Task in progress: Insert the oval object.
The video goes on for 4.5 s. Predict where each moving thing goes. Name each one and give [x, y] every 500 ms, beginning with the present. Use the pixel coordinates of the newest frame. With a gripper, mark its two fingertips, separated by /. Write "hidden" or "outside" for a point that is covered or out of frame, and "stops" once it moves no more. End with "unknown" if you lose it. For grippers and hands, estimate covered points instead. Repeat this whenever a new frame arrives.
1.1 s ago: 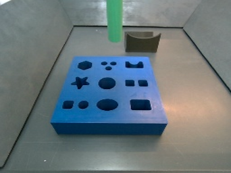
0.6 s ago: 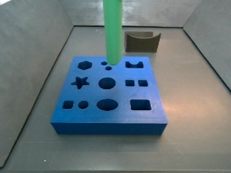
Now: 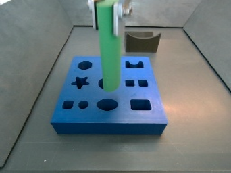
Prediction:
green oval peg: [110, 47] [107, 50] [105, 54] [103, 63] [100, 73] [102, 75] [109, 74] [100, 78] [101, 84] [102, 90]
gripper: [119, 31]/[99, 26] [113, 41]/[100, 33] [106, 44]/[101, 34] [93, 59]/[96, 46] [93, 68]/[97, 54] [95, 69]/[100, 56] [105, 67]/[110, 54] [92, 72]/[98, 59] [94, 78]/[100, 65] [96, 85]/[102, 72]

